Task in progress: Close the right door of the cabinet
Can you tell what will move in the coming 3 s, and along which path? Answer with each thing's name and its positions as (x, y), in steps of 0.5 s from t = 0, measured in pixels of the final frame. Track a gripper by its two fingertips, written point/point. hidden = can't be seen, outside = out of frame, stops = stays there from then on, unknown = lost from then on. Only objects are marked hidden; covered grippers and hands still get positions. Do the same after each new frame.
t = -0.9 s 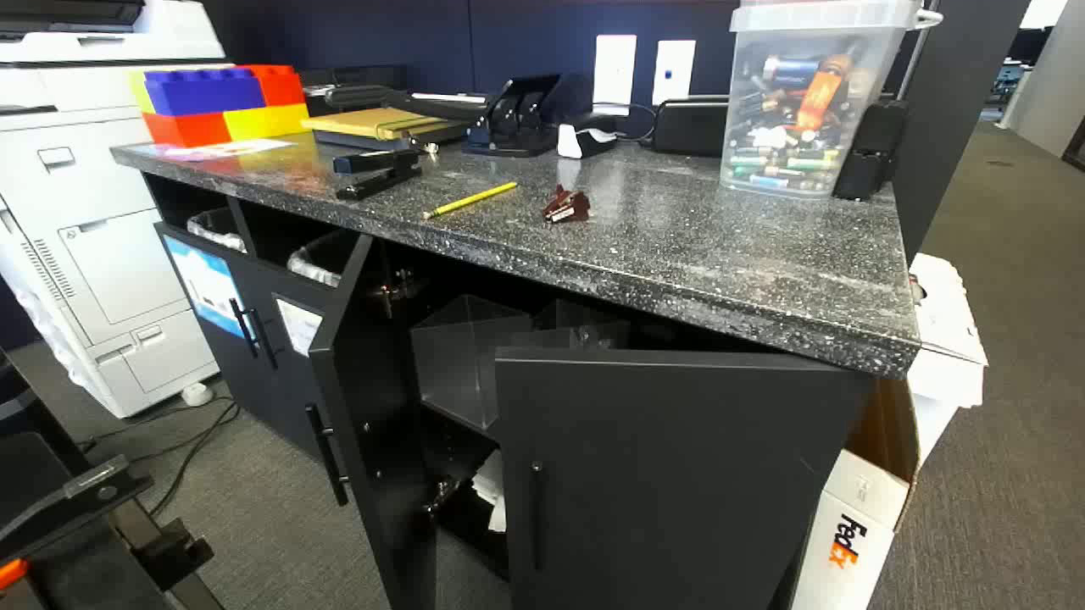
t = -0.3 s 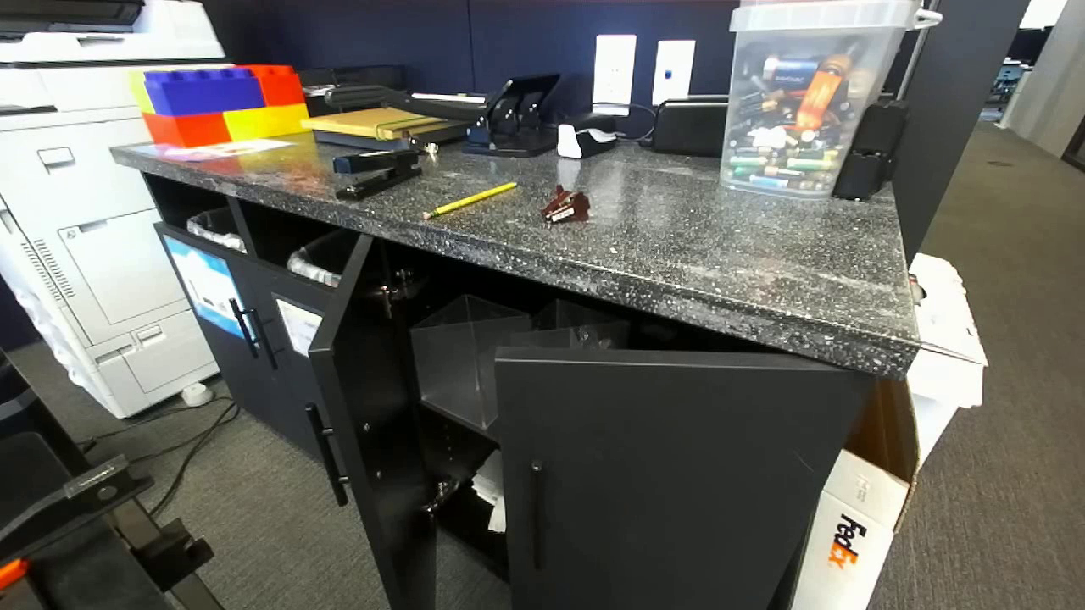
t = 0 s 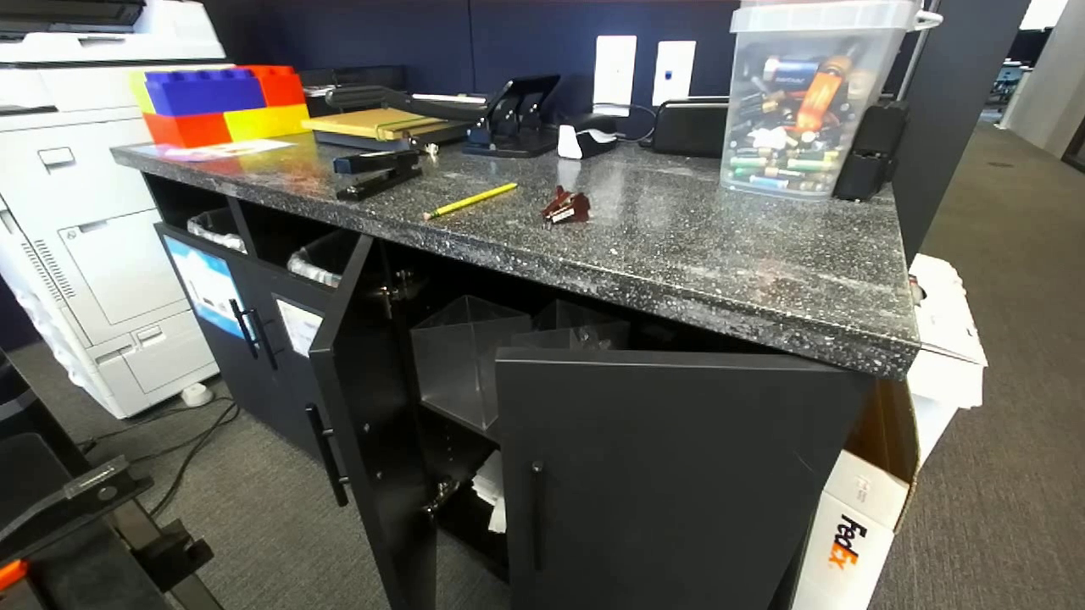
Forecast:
black cabinet door with bar handle: (668, 488) (668, 488) (668, 488) (668, 488) (673, 483) (679, 478) (686, 472)
black Robotiq gripper: outside (288, 281)/(388, 330) (396, 360)/(489, 405) (472, 378)/(562, 414) (470, 379)/(557, 413) (452, 378)/(534, 411) (433, 378)/(512, 410)

